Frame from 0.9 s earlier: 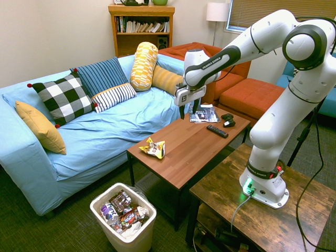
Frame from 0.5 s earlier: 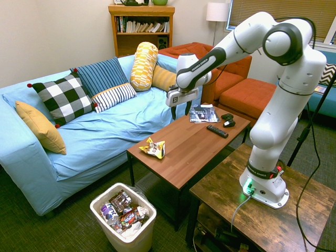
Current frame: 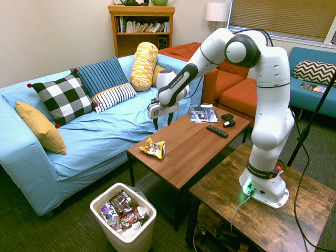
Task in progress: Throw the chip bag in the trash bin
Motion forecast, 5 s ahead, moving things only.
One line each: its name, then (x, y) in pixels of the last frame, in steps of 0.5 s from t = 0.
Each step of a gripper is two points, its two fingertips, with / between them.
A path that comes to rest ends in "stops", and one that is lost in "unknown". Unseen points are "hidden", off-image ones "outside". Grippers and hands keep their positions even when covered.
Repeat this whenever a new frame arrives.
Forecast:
yellow and white chip bag: (154, 149) (154, 149) (154, 149) (154, 149) (155, 149) (152, 146) (139, 146) (128, 181) (129, 192) (130, 197) (125, 203)
robot gripper: (156, 130)/(169, 125) (146, 140)/(158, 134) (145, 148)/(156, 142) (146, 150)/(156, 144) (148, 150)/(156, 146) (148, 145)/(152, 143) (135, 145)/(138, 143) (121, 182)/(123, 180) (122, 195)/(125, 192) (121, 201)/(126, 194) (118, 202)/(127, 191)

